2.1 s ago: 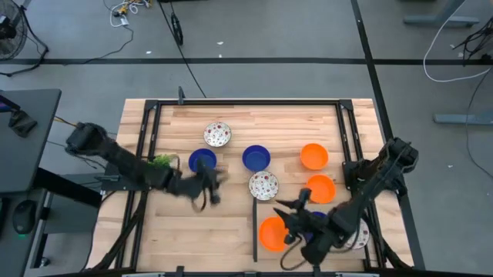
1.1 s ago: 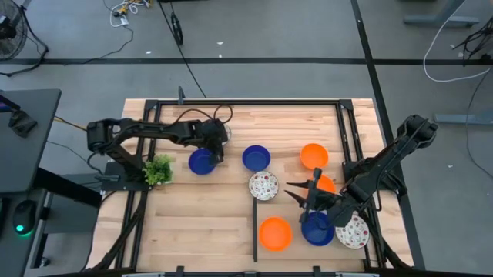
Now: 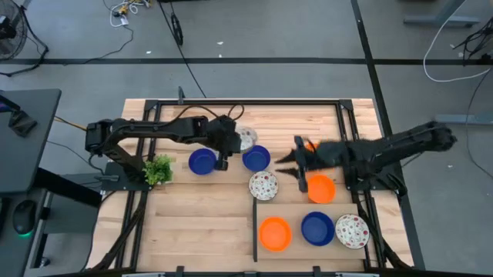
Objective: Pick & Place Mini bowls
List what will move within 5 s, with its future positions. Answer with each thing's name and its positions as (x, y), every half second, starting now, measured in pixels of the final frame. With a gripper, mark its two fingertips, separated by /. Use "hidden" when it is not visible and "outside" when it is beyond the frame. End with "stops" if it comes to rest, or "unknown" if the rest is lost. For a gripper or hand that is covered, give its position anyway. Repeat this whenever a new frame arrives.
white floral mini bowl: (243, 138) (248, 148) (253, 157) (274, 177) (318, 197) (350, 221) (352, 226) (353, 222) stops
white floral mini bowl: (352, 231) (352, 231) (352, 231) (352, 231) (352, 231) (352, 231) (352, 230) (352, 225) (352, 221) stops
robot's left gripper: (240, 151)/(240, 152) (247, 168)/(246, 169) (247, 168)/(247, 169) (248, 151)/(246, 161) (240, 143)/(239, 153) (237, 147)/(236, 156) (238, 147)/(237, 157) (238, 148)/(237, 157) stops
robot's right gripper: (275, 170)/(275, 163) (267, 169)/(263, 160) (262, 172)/(260, 168) (278, 191)/(278, 191) (314, 213)/(314, 213) (344, 235)/(344, 235) (346, 239)/(346, 239) (346, 232)/(347, 232) (342, 230)/(342, 230) stops

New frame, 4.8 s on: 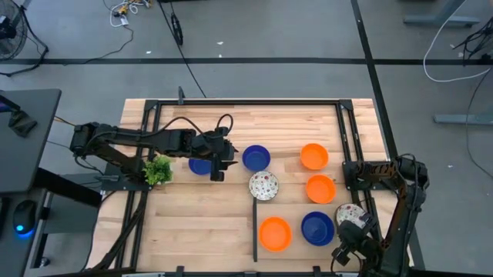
blue mini bowl: (256, 158) (256, 158) (256, 158) (256, 158) (256, 158) (256, 158) (256, 158) (256, 158) (256, 158) (272, 175) (293, 197)
robot's left gripper: (238, 151)/(237, 161) (238, 151)/(237, 161) (238, 152)/(237, 161) (238, 152)/(237, 161) (235, 158)/(234, 168) (232, 170)/(232, 179) (227, 171)/(229, 180) (227, 174)/(229, 183) (227, 176)/(229, 185) stops
robot's right gripper: (340, 229)/(342, 228) (341, 233)/(346, 226) (344, 233)/(344, 233) (341, 231)/(341, 231) (301, 207)/(301, 207) (262, 176)/(262, 175) (261, 149)/(263, 143) (261, 149)/(264, 143) (264, 150)/(266, 146) (265, 146)/(265, 146) (306, 149)/(306, 149)

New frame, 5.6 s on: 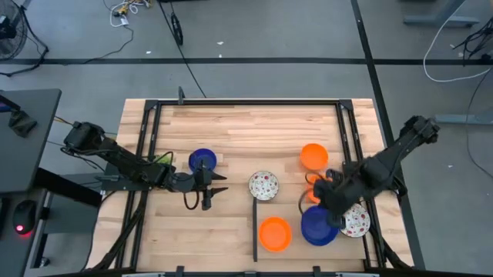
orange mini bowl: (313, 156) (313, 156) (313, 156) (313, 156) (313, 156) (313, 156) (313, 156) (313, 156) (313, 156) (312, 153) (301, 163)
robot's right gripper: (320, 207)/(320, 207) (319, 211)/(319, 211) (319, 213)/(319, 213) (319, 213)/(319, 213) (319, 215)/(319, 211) (295, 208)/(294, 199) (267, 177)/(268, 169) (290, 155)/(296, 149) (298, 160)/(304, 154) (301, 160)/(304, 157) (300, 166)/(300, 166)

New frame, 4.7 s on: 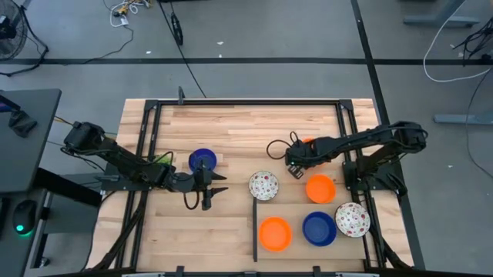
orange mini bowl: (310, 152) (294, 171) (285, 225) (277, 232) (276, 232) (276, 232) (276, 232) (274, 231) stops
robot's right gripper: (302, 160)/(303, 159) (295, 186)/(295, 186) (292, 243)/(292, 243) (286, 249)/(286, 249) (286, 248)/(286, 248) (286, 247)/(286, 246) (287, 247)/(286, 246) (287, 246)/(285, 244) (284, 248)/(278, 239) (277, 252)/(273, 245) (277, 172)/(280, 169)

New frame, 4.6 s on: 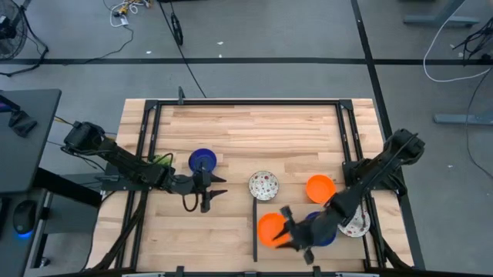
robot's right gripper: (275, 248)/(272, 241) (281, 161)/(284, 159) (285, 150)/(288, 148) (265, 178)/(265, 178) (282, 185)/(282, 184) (280, 194)/(276, 188) (280, 193)/(274, 189) (275, 193)/(273, 191) (273, 193)/(270, 192) stops

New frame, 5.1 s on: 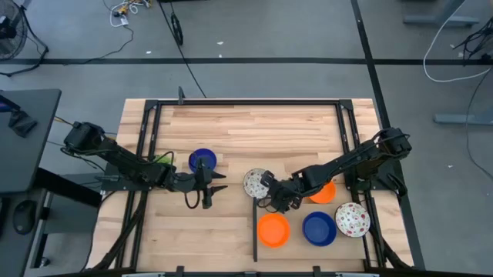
white floral mini bowl: (259, 183) (288, 189) (317, 194) (334, 204) (344, 213) (351, 214) (352, 211) (352, 212) stops
robot's right gripper: (269, 193)/(268, 192) (276, 188)/(276, 188) (309, 196)/(309, 196) (328, 212)/(328, 212) (342, 229)/(342, 229) (347, 226)/(347, 226) (349, 223)/(349, 223) (350, 223)/(350, 223) (352, 227)/(352, 227) (349, 229)/(349, 228) (348, 236)/(350, 227)

